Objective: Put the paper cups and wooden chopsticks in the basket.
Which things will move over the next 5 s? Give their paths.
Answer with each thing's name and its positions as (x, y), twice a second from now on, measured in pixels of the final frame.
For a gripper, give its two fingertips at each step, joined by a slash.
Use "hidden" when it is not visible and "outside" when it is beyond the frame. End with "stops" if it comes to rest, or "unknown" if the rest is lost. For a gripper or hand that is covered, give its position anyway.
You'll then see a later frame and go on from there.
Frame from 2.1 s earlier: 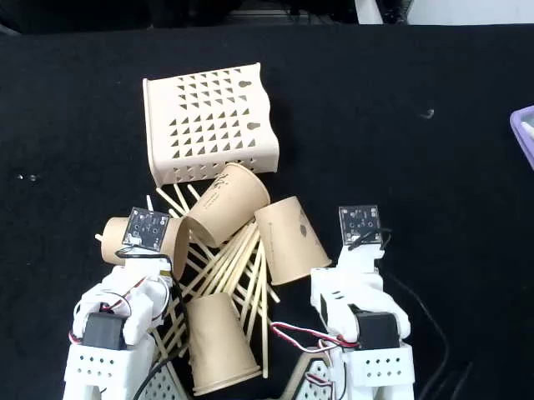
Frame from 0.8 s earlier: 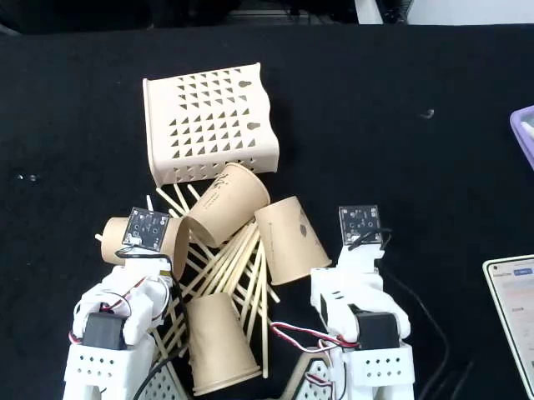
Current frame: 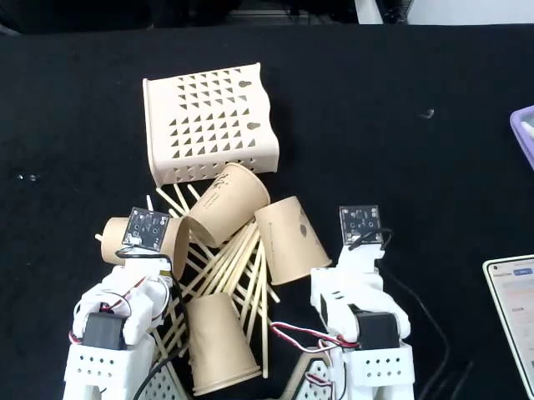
beige plastic basket: (210, 124) (210, 124) (210, 124) (210, 124) (210, 124) (210, 124) (210, 124) (210, 124) (209, 124) (200, 121) (191, 118)
brown paper cup: (290, 241) (295, 239) (301, 231) (307, 221) (311, 212) stops
brown paper cup: (147, 245) (152, 244) (141, 246) (126, 248) (114, 251) (112, 254) (110, 257) stops
left gripper: (155, 268)/(164, 270) (161, 267)/(170, 269) (142, 257)/(163, 256) (118, 245)/(154, 239) (98, 226)/(146, 219) (95, 180)/(146, 178) (91, 135)/(145, 138) (89, 104)/(142, 107) (86, 89)/(136, 89) (79, 99)/(128, 99) (73, 110)/(121, 109)
right gripper: (339, 263)/(348, 263) (339, 263)/(348, 263) (345, 247)/(355, 248) (353, 228)/(364, 228) (358, 213)/(370, 214) (356, 217)/(368, 219) (355, 222)/(366, 224) stops

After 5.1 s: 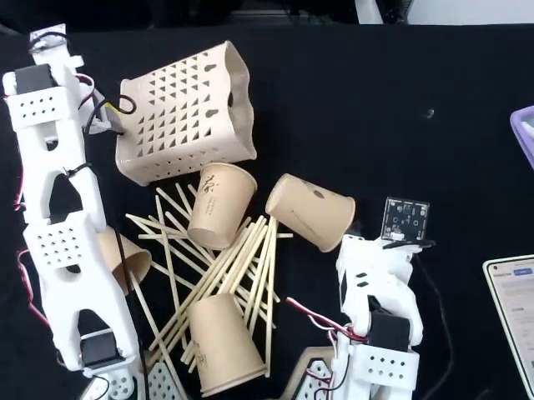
beige plastic basket: (189, 118) (169, 114) (149, 110) (133, 107) (133, 107) (133, 107) (131, 110) (158, 109) (185, 109) (211, 110) (233, 115)
brown paper cup: (311, 212) (311, 212) (311, 212) (311, 212) (311, 212) (311, 212) (311, 210) (308, 200) (306, 190) (305, 184) (305, 184)
brown paper cup: (224, 345) (224, 345) (224, 345) (224, 345) (224, 345) (224, 345) (223, 345) (219, 348) (215, 350) stops
left gripper: (72, 112)/(119, 111) (46, 107)/(88, 100) (21, 102)/(57, 90) (13, 100)/(49, 83) (71, 110)/(120, 90) (95, 118)/(134, 100) (113, 117)/(124, 112) (134, 117)/(144, 115) (155, 118)/(165, 119) (178, 119)/(187, 123) (202, 121)/(211, 127)
right gripper: (354, 223)/(365, 226) (354, 223)/(365, 226) (354, 223)/(365, 226) (354, 223)/(365, 226) (354, 224)/(365, 226) (354, 225)/(365, 226) (351, 214)/(363, 215) (335, 158)/(356, 160) (319, 102)/(348, 104) (307, 75)/(343, 76) (301, 86)/(337, 87)

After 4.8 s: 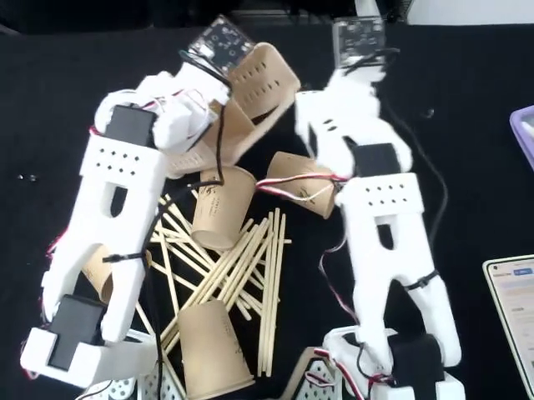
beige plastic basket: (225, 112) (245, 118) (244, 117) (241, 115) (241, 110) (232, 107) (208, 105) (201, 109) (196, 106) (191, 104) (187, 102)
left gripper: (194, 120)/(203, 126) (214, 123)/(224, 129) (191, 109)/(215, 118) (164, 97)/(218, 105) (155, 115)/(210, 123) (157, 121)/(198, 125) (135, 107)/(156, 105) (126, 99)/(147, 95) (94, 130)/(127, 120) (63, 160)/(106, 145) (43, 194)/(95, 174)
right gripper: (304, 86)/(342, 86) (298, 86)/(330, 88) (305, 91)/(327, 92) (308, 93)/(325, 94) (304, 90)/(321, 91) (293, 89)/(311, 89) (272, 92)/(293, 89) (276, 97)/(299, 94) (289, 125)/(317, 121) (302, 154)/(335, 148) (312, 180)/(347, 171)

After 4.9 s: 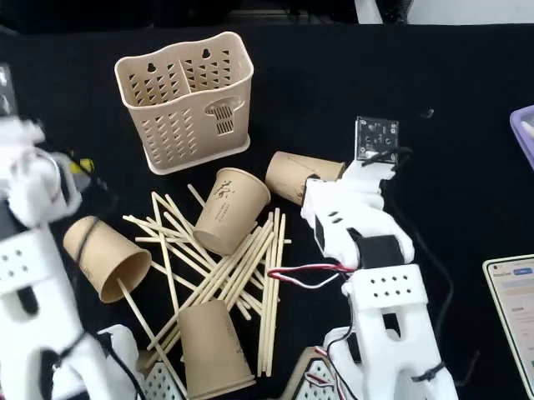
brown paper cup: (305, 182) (305, 182) (360, 170) (333, 82) (265, 56) (220, 55) (214, 77) stops
left gripper: (38, 185)/(90, 165) (63, 231)/(113, 211) (63, 234)/(114, 214) (65, 236)/(116, 217) (66, 237)/(117, 218) (67, 238)/(118, 219) (67, 238)/(118, 219) (67, 238)/(118, 219) (63, 234)/(114, 214) (31, 144)/(93, 129) (62, 97)/(118, 81)
right gripper: (313, 177)/(349, 170) (309, 190)/(340, 177) (345, 176)/(360, 174) (307, 92)/(325, 85) (234, 70)/(249, 63) (191, 59)/(205, 51) (201, 59)/(221, 51) (224, 54)/(249, 47) (246, 58)/(272, 51) (299, 73)/(328, 67) (327, 128)/(355, 125)

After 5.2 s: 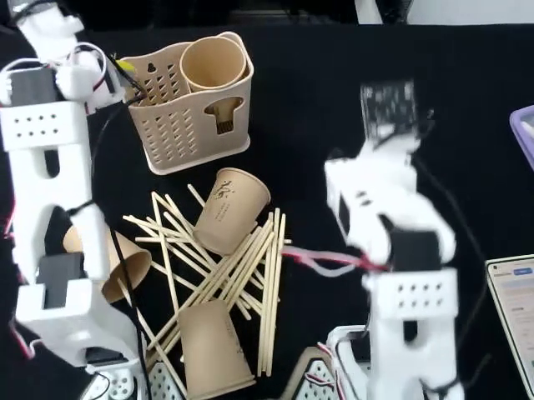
beige plastic basket: (187, 102) (175, 111) (190, 120) (206, 129) stops
brown paper cup: (214, 77) (201, 85) (219, 103) (237, 121) (240, 112) stops
left gripper: (82, 85)/(133, 67) (109, 93)/(128, 90) (128, 99)/(147, 97) (146, 104)/(166, 104) (149, 104)/(177, 107) (118, 101)/(158, 102) (79, 96)/(132, 95) (60, 124)/(118, 128) (72, 199)/(122, 222) (87, 235)/(124, 268) (88, 240)/(116, 270)
right gripper: (335, 153)/(363, 152) (328, 174)/(359, 177) (328, 175)/(358, 178) (328, 176)/(357, 179) (327, 176)/(357, 179) (312, 185)/(341, 185) (294, 197)/(321, 192) (281, 204)/(307, 197) (278, 204)/(304, 199) (284, 199)/(310, 195) (286, 198)/(313, 194)

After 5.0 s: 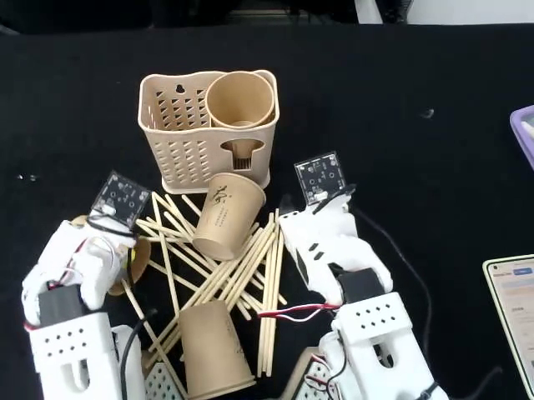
brown paper cup: (108, 256) (90, 254) (76, 248) (90, 180) (159, 119) (229, 73) (238, 90) (239, 102) stops
left gripper: (88, 240)/(116, 270) (55, 237)/(85, 262) (54, 239)/(68, 247) (55, 179)/(71, 179) (120, 115)/(138, 115) (190, 65)/(209, 66) (197, 70)/(234, 72) (185, 97)/(236, 97) (151, 155)/(203, 155) (118, 213)/(170, 213) (128, 218)/(179, 221)
right gripper: (286, 198)/(313, 194) (286, 198)/(313, 194) (286, 198)/(313, 194) (288, 198)/(314, 194) (308, 189)/(330, 189) (328, 180)/(346, 183) (327, 181)/(346, 185) (321, 185)/(340, 186) (305, 190)/(327, 188) (289, 195)/(314, 190) (289, 193)/(315, 190)

